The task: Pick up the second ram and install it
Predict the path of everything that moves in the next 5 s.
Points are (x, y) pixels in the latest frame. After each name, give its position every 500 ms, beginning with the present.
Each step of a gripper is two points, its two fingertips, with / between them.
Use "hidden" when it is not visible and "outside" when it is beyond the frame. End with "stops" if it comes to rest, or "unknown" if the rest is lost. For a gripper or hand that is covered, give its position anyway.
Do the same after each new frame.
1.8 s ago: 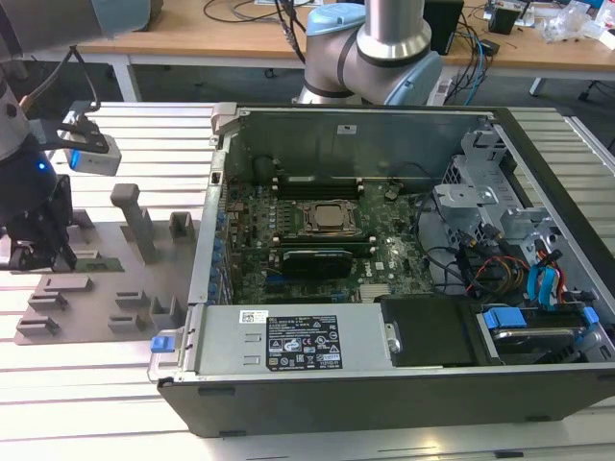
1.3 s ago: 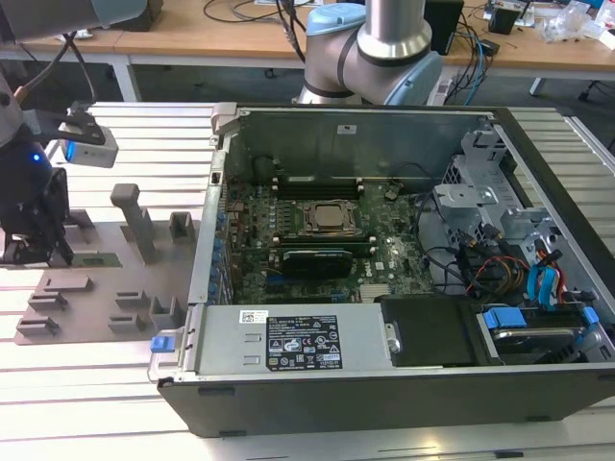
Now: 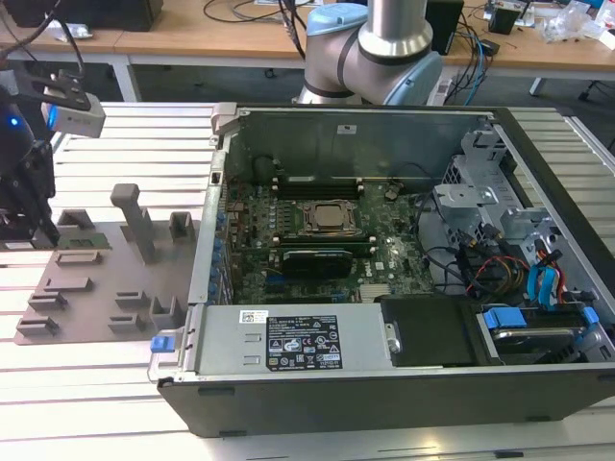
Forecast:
green RAM stick: (46, 242) (39, 233) (31, 224) (21, 213) (9, 194) (0, 179) (1, 176) (7, 174) (34, 174) (62, 174) (88, 174)
gripper: (54, 240)/(53, 243) (48, 231)/(47, 233) (41, 221)/(40, 224) (33, 210)/(32, 212) (21, 192)/(19, 194) (9, 175)/(8, 178) (7, 172)/(6, 175) (16, 172)/(15, 175) (49, 172)/(48, 174) (77, 172)/(76, 174) (99, 172)/(98, 174)

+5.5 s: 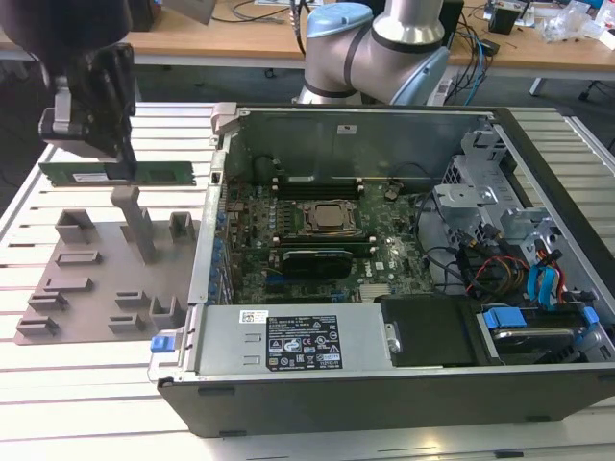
green RAM stick: (117, 174) (140, 173) (161, 173) (178, 173) (197, 172) (222, 171) (252, 169) (283, 166) (311, 161) (334, 159) (335, 169)
gripper: (131, 172)/(130, 174) (151, 171)/(151, 174) (170, 171)/(170, 173) (190, 170)/(189, 173) (209, 170)/(208, 172) (230, 169)/(230, 171) (261, 166)/(261, 169) (291, 164)/(291, 166) (321, 160)/(321, 162) (339, 153)/(340, 155) (340, 161)/(341, 163)

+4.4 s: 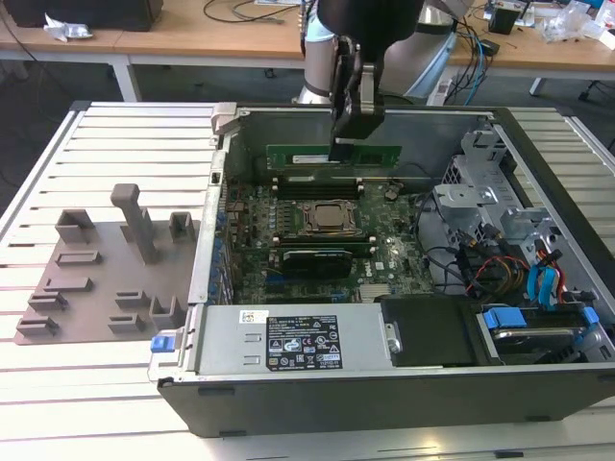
green RAM stick: (333, 157) (335, 167) (335, 174) (335, 178) (335, 182) (335, 186) (334, 190) (332, 185) (331, 186) (331, 190) (330, 192)
gripper: (336, 156)/(336, 158) (341, 158)/(341, 160) (339, 174)/(339, 176) (337, 187)/(337, 189) (337, 189)/(337, 191) (337, 189)/(337, 191) (336, 189)/(337, 191) (335, 181)/(335, 183) (334, 185)/(334, 187) stops

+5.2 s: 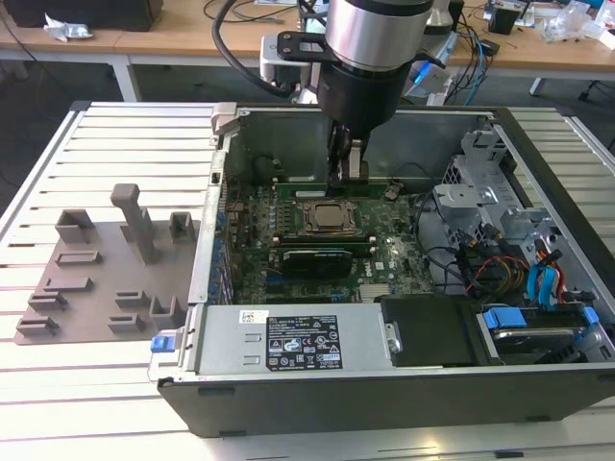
green RAM stick: (330, 192) (329, 196) (329, 199) (329, 202) (327, 198) (326, 201) (326, 205) (326, 207) stops
gripper: (333, 190)/(334, 192) (333, 193)/(333, 195) (333, 197)/(333, 199) (332, 200)/(332, 202) (331, 196)/(331, 198) (329, 200)/(329, 202) (330, 203)/(330, 205) (330, 207)/(330, 208) stops

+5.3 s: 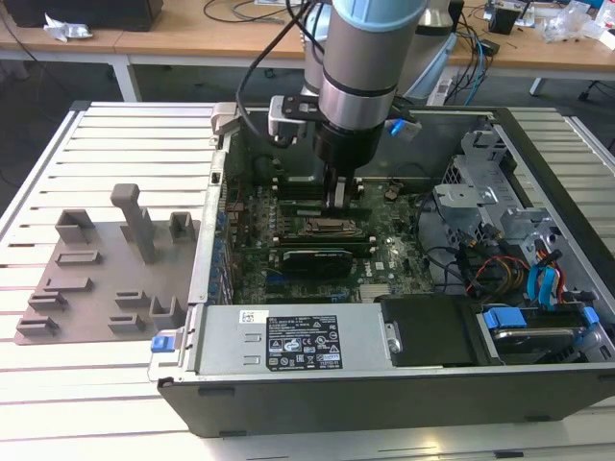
green RAM stick: (325, 212) (325, 217) (325, 221) (325, 225) (325, 228) (325, 231) (325, 234) stops
gripper: (328, 212)/(328, 213) (328, 214)/(328, 215) (328, 220)/(328, 221) (328, 227)/(328, 229) (328, 230)/(329, 231) stops

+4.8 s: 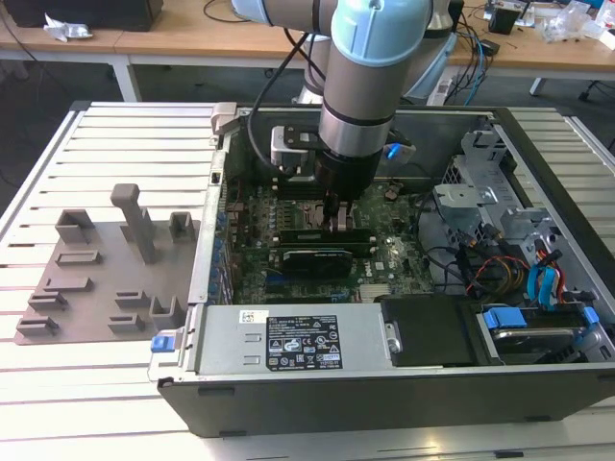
gripper: (328, 234)/(328, 236) (328, 234)/(328, 235) (327, 234)/(327, 236) (327, 234)/(328, 236) (327, 236)/(328, 237) (327, 236)/(328, 238) (328, 228)/(329, 234) (330, 210)/(331, 212) (331, 206)/(331, 206) (339, 206)/(339, 206) (361, 214)/(361, 215)

